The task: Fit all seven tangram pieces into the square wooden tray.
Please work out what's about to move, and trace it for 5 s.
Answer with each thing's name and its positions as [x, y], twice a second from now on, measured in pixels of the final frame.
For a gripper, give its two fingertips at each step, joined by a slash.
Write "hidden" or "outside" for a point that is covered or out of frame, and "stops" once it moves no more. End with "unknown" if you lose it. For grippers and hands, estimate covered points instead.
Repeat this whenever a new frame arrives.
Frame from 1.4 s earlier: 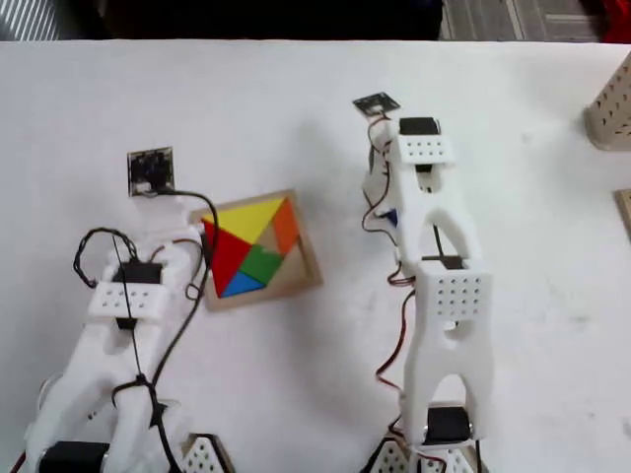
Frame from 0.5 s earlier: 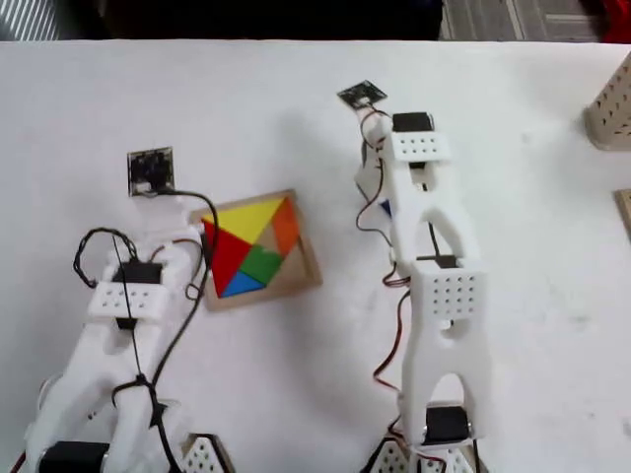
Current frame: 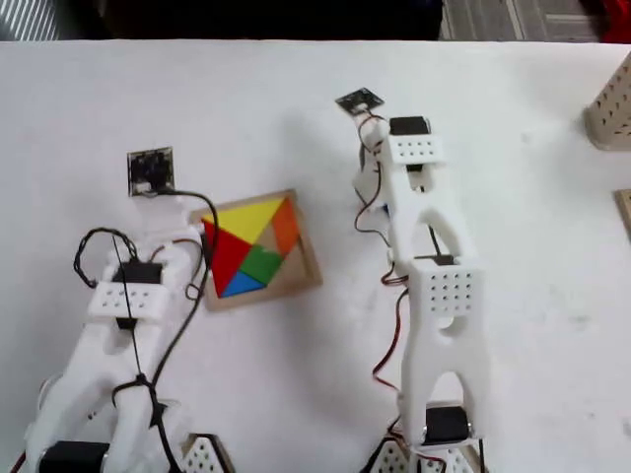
purple triangle tangram piece: [396, 211] [392, 216] [387, 221] [365, 229] [318, 244] [290, 255] [290, 253] [290, 252] hidden hidden hidden
left gripper: [181, 246]/[195, 244] [178, 246]/[191, 244] [174, 246]/[188, 244] [166, 246]/[180, 243] [158, 246]/[172, 243] [167, 247]/[181, 245] [191, 250]/[205, 250] [215, 253]/[229, 254] [284, 268]/[297, 271] [289, 249]/[302, 248] [285, 246]/[298, 243]
right gripper: [381, 216]/[403, 202] [377, 218]/[400, 205] [374, 220]/[397, 209] [352, 227]/[376, 216] [304, 244]/[327, 231] [289, 256]/[312, 241] [320, 254]/[346, 238] [352, 252]/[381, 235] [414, 259]/[439, 250] stops

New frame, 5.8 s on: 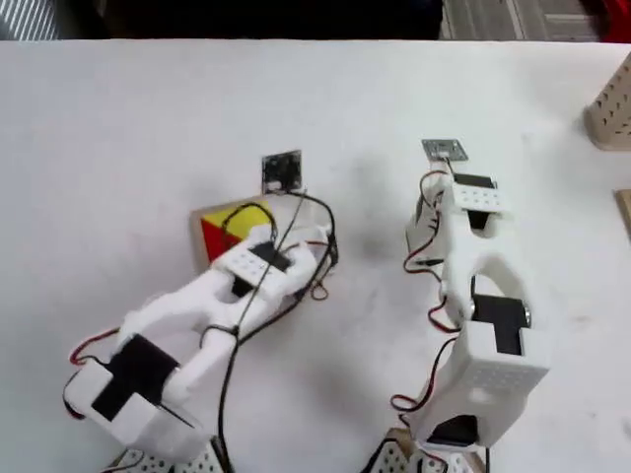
purple triangle tangram piece: hidden hidden [293, 259] [282, 252] stops
square wooden tangram tray: [254, 249] [254, 249] [254, 249] [245, 238] stops
left gripper: [290, 252]/[303, 250] [298, 267]/[311, 270] [294, 279]/[307, 282] [263, 263]/[276, 263] [253, 258]/[266, 259] [240, 255]/[253, 254] [255, 253]/[268, 252] [243, 251]/[256, 251] [169, 246]/[183, 245] [144, 280]/[158, 280] [147, 309]/[161, 309]
right gripper: [416, 261]/[441, 252] [415, 261]/[440, 252] [415, 261]/[440, 252] [415, 261]/[440, 252] [415, 261]/[440, 252] [415, 261]/[440, 252] [415, 261]/[440, 252] [415, 262]/[440, 253] [418, 272]/[445, 262] [423, 296]/[451, 289] [407, 318]/[435, 314]

